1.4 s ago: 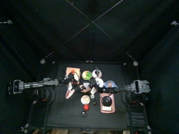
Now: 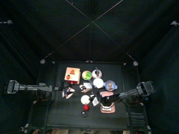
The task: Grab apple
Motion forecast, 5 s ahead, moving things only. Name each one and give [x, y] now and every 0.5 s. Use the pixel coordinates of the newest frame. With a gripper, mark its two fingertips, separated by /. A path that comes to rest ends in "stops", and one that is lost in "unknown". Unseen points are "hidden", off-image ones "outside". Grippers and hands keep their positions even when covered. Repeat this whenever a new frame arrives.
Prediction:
robot's right gripper: [90, 101]/[90, 101] [91, 100]/[92, 100] [89, 103]/[89, 102] [86, 110]/[87, 103] [87, 112]/[87, 105] [87, 112]/[87, 105] [89, 113]/[87, 106] [87, 111]/[85, 105] stops

